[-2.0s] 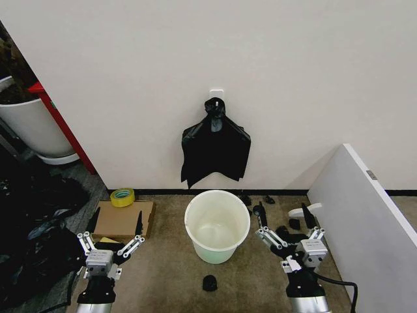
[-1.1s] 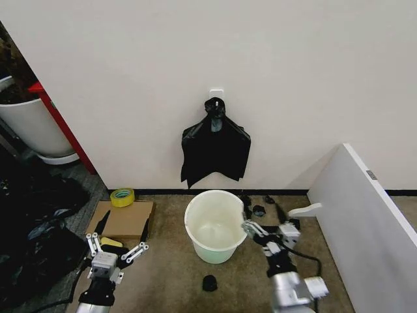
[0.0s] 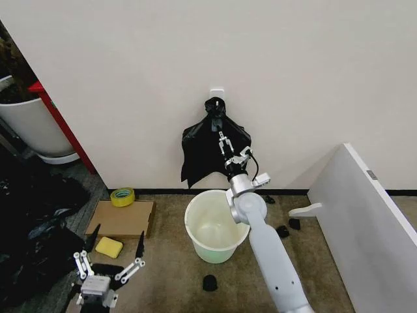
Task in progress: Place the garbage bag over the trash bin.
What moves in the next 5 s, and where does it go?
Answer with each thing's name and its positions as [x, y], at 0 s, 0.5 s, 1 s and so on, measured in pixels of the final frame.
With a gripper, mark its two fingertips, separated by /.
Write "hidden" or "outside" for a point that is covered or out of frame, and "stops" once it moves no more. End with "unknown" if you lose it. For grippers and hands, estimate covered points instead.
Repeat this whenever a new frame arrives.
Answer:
black garbage bag: [216, 145] [216, 145] [216, 145] [216, 146] [216, 152] [216, 157] [216, 159] stops
robot's left gripper: [100, 225]/[141, 231] [95, 214]/[138, 220] [96, 216]/[139, 221] [98, 215]/[140, 221] [101, 215]/[143, 221] [102, 211]/[144, 217] [102, 206]/[143, 213] [102, 203]/[143, 210] [103, 202]/[144, 209] [106, 202]/[146, 209] [108, 199]/[148, 207]
robot's right gripper: [223, 139]/[219, 127] [218, 132]/[213, 122] [217, 126]/[215, 123] [214, 126]/[214, 126] [211, 144]/[211, 144] [212, 172]/[211, 172] [216, 203]/[216, 203] [218, 229]/[218, 229] [218, 248]/[217, 248] [218, 249]/[218, 249] [232, 214]/[224, 222]

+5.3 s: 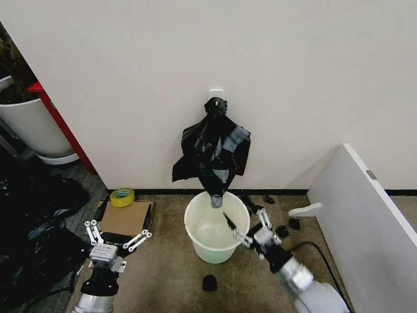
black garbage bag: [212, 158] [212, 158] [213, 158] [213, 158] [213, 158] [214, 159] [215, 159] [220, 160] [221, 160] stops
robot's left gripper: [109, 199]/[149, 207] [106, 199]/[146, 207] [105, 203]/[145, 210] [104, 203]/[145, 210] [105, 202]/[146, 209] [105, 202]/[146, 210] [107, 199]/[148, 207] [129, 176]/[163, 191] [150, 158]/[176, 176] [187, 151]/[209, 169] [204, 157]/[220, 173]
robot's right gripper: [241, 203]/[225, 216] [228, 173]/[210, 191] [224, 165]/[211, 181] [232, 170]/[223, 187] [228, 162]/[218, 178] [226, 165]/[222, 172] [228, 170]/[228, 170] [240, 157]/[240, 157] [230, 159]/[229, 159] [239, 155]/[238, 155] [245, 153]/[245, 153]

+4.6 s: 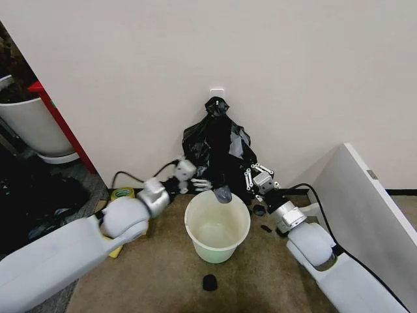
black garbage bag: [222, 161] [223, 162] [223, 161] [223, 160] [222, 157] [223, 169] [224, 197] [219, 203] [221, 211] [223, 221] [218, 232]
robot's left gripper: [197, 152]/[217, 171] [205, 158]/[220, 173] [204, 163]/[209, 168] [202, 157]/[202, 157] [190, 147]/[190, 147] [194, 151]/[195, 151] [197, 172]/[197, 172] [189, 170]/[189, 170] [203, 194]/[203, 194] [190, 223]/[190, 223] [184, 238]/[184, 238]
robot's right gripper: [241, 155]/[240, 155] [245, 153]/[245, 153] [247, 152]/[247, 152] [250, 155]/[250, 155] [256, 160]/[256, 160] [265, 166]/[265, 166] [262, 186]/[261, 186] [250, 191]/[250, 191] [267, 214]/[267, 214] [259, 238]/[259, 238] [253, 247]/[253, 247]

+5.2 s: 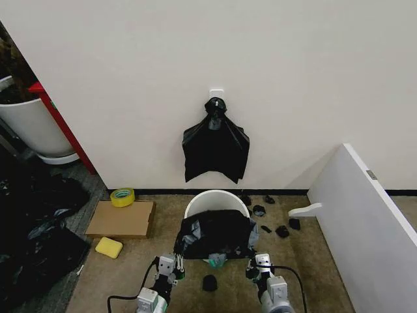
robot's left gripper: [182, 242]/[182, 242] [178, 232]/[178, 232] [177, 230]/[177, 230] [170, 240]/[182, 243] [158, 233]/[182, 237] [153, 225]/[178, 229] [159, 212]/[182, 216] [162, 213]/[182, 224] [165, 215]/[185, 230] [167, 215]/[186, 230] [167, 218]/[187, 233]
robot's right gripper: [250, 249]/[250, 249] [247, 245]/[247, 245] [247, 246]/[247, 246] [258, 251]/[246, 253] [270, 251]/[245, 254] [262, 243]/[239, 251] [264, 230]/[241, 239] [262, 224]/[237, 233] [227, 216]/[204, 224] [210, 223]/[193, 229] [195, 228]/[193, 229]

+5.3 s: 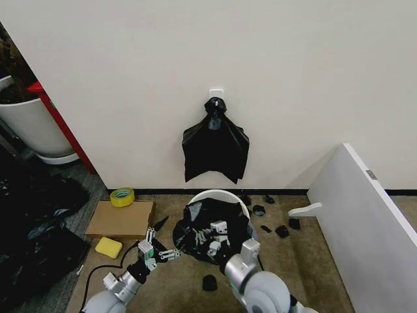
black garbage bag: [213, 231] [214, 226] [212, 230] [212, 230] [213, 230] [213, 230] [213, 230] [213, 230] [213, 230] [211, 227] [208, 222]
pale green trash bin: [217, 226] [217, 226] [217, 226] [217, 226] [217, 226] [217, 226] [217, 226] [217, 226] [217, 226] [219, 220] [220, 216]
robot's left gripper: [168, 219]/[187, 235] [168, 221]/[188, 239] [153, 216]/[173, 231] [147, 220]/[168, 236] [115, 214]/[144, 221] [98, 234]/[132, 236] [85, 245]/[122, 240] [85, 246]/[121, 240] [83, 247]/[120, 242] [83, 246]/[121, 240] [93, 235]/[130, 232]
robot's right gripper: [189, 222]/[189, 222] [182, 208]/[182, 208] [200, 220]/[185, 226] [230, 207]/[203, 218] [259, 175]/[236, 186] [260, 168]/[246, 180] [247, 182]/[236, 194] [233, 190]/[224, 201] [226, 197]/[223, 201] [229, 203]/[229, 203] [250, 194]/[250, 194]

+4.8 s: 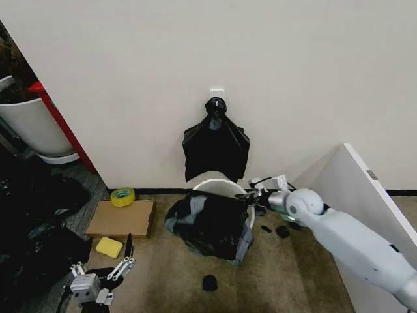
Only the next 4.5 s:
black garbage bag: [210, 225] [204, 218] [198, 213] [196, 217] [194, 223] stops
pale green trash bin: [221, 217] [219, 215] [216, 216] [212, 223] [209, 228] stops
robot's left gripper: [92, 239]/[128, 235] [98, 232]/[133, 229] [96, 234]/[131, 231] [98, 234]/[134, 231] [101, 234]/[136, 231] [107, 232]/[142, 230] [131, 221]/[164, 222] [153, 223]/[182, 227] [157, 219]/[184, 225] [155, 217]/[180, 221]
robot's right gripper: [237, 194]/[237, 194] [257, 202]/[257, 202] [246, 209]/[246, 209] [237, 221]/[237, 221] [238, 225]/[236, 225] [262, 219]/[247, 215] [261, 202]/[234, 204] [232, 207]/[211, 212] [224, 198]/[208, 204] [219, 198]/[214, 200]

